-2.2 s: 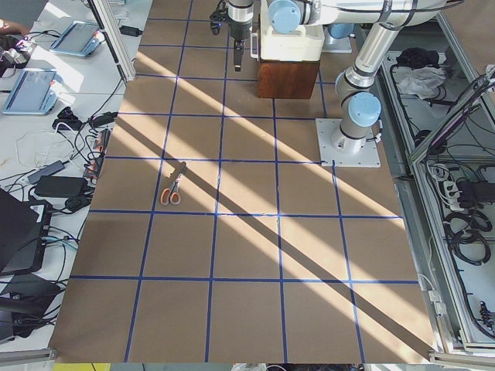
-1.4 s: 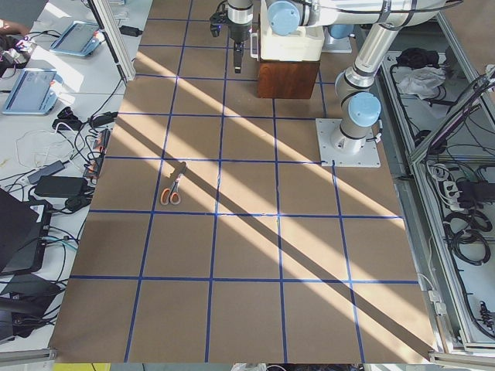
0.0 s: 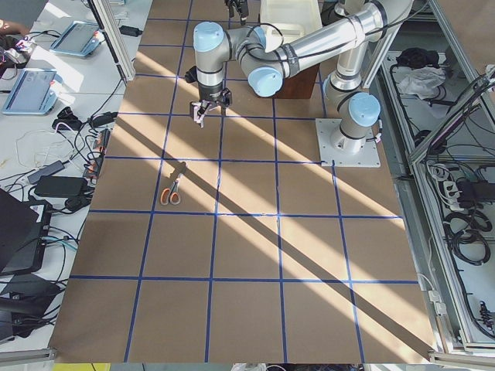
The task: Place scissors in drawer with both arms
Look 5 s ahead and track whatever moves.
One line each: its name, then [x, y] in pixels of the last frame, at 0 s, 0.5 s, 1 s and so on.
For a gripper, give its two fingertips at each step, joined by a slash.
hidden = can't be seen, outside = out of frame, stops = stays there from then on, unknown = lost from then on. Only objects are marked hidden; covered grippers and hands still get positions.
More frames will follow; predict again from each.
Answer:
wooden drawer with white handle: [276, 51] [276, 51] [276, 51] [276, 51] [276, 51] [276, 51] [276, 51] [274, 51] [268, 51] [261, 51] [255, 51]
robot's left gripper: [203, 125]/[223, 115] [189, 149]/[212, 143] [176, 162]/[200, 160] [167, 171]/[190, 171] [165, 177]/[187, 178] [165, 181]/[186, 183] [166, 183]/[186, 185] [168, 185]/[186, 186] [173, 186]/[181, 187] [173, 185]/[181, 186] [175, 175]/[182, 175]
robot's right gripper: [243, 26]/[233, 19] [245, 34]/[230, 32] [251, 37]/[234, 41] [253, 39]/[237, 46] [254, 44]/[238, 51] [255, 45]/[240, 53] [256, 47]/[242, 54] [253, 49]/[243, 54] [245, 49]/[235, 54] [237, 51]/[227, 55] [232, 51]/[221, 55]

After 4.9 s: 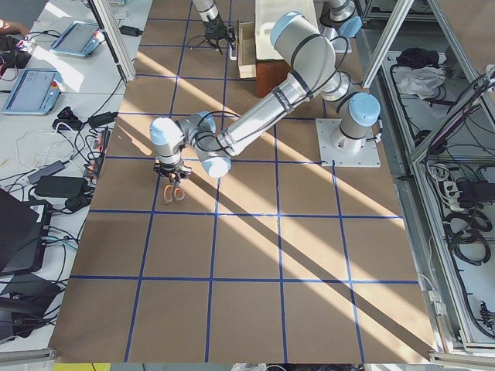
orange-handled scissors: [175, 187] [179, 164] [184, 140] [188, 117] [197, 98] [204, 82] [210, 75] [215, 68] [224, 60] [234, 50] [237, 50]
wooden drawer with white handle: [256, 51] [250, 51] [244, 51] [238, 51] stops
robot's left gripper: [174, 178]/[181, 179] [177, 160]/[185, 161] [181, 137]/[189, 138] [187, 114]/[195, 114] [196, 91]/[203, 91] [203, 79]/[210, 79] [207, 73]/[214, 73] [212, 68]/[220, 67] [224, 53]/[231, 53] [234, 48]/[240, 48] [236, 50]/[242, 51]
robot's right gripper: [233, 51]/[223, 55] [228, 52]/[218, 56] [223, 55]/[213, 58] [220, 56]/[210, 59] [217, 54]/[207, 57] [216, 53]/[206, 56] [215, 44]/[198, 47] [216, 21]/[197, 19] outside outside outside

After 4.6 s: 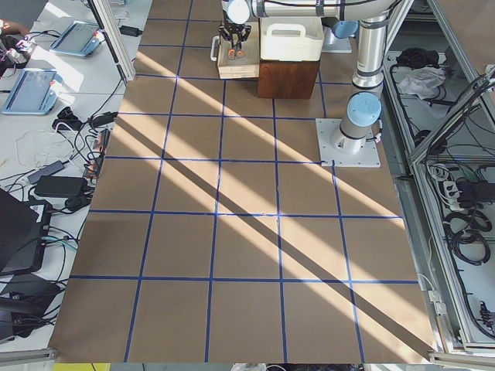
robot's left gripper: [235, 49]/[242, 49] [236, 50]/[242, 50] [235, 50]/[242, 51] [235, 51]/[241, 51] [229, 43]/[246, 44] [227, 37]/[245, 34] [224, 44]/[238, 33] [227, 54]/[235, 40] [228, 66]/[233, 53] [230, 68]/[234, 54] [232, 65]/[234, 50]

